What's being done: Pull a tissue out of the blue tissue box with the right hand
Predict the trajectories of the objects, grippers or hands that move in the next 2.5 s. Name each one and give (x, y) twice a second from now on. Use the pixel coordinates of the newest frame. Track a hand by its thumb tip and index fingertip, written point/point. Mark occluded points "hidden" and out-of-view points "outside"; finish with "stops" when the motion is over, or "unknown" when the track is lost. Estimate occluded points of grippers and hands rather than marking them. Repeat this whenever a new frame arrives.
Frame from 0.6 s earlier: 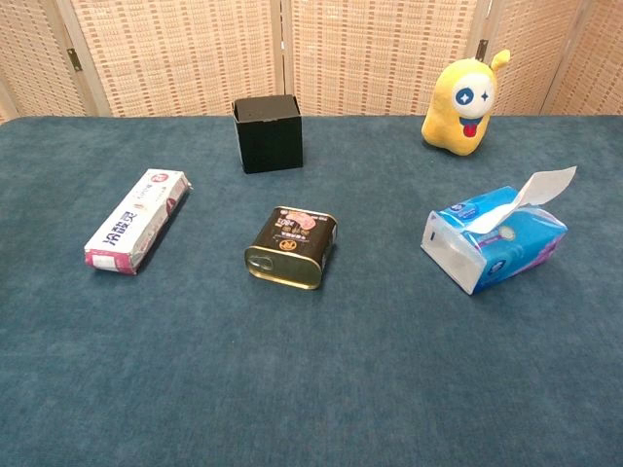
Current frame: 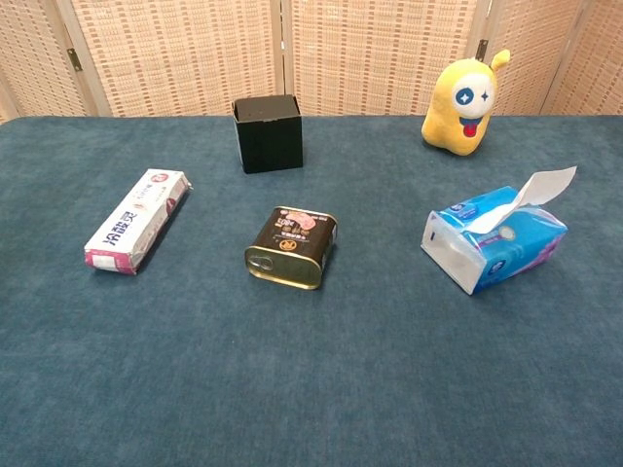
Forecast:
white tissue: (521, 201) (521, 201) (522, 199) (539, 191) (592, 229) (602, 338)
right robot hand: outside (565, 220)/(543, 153) (532, 199)/(530, 186) (567, 155)/(574, 148) outside outside

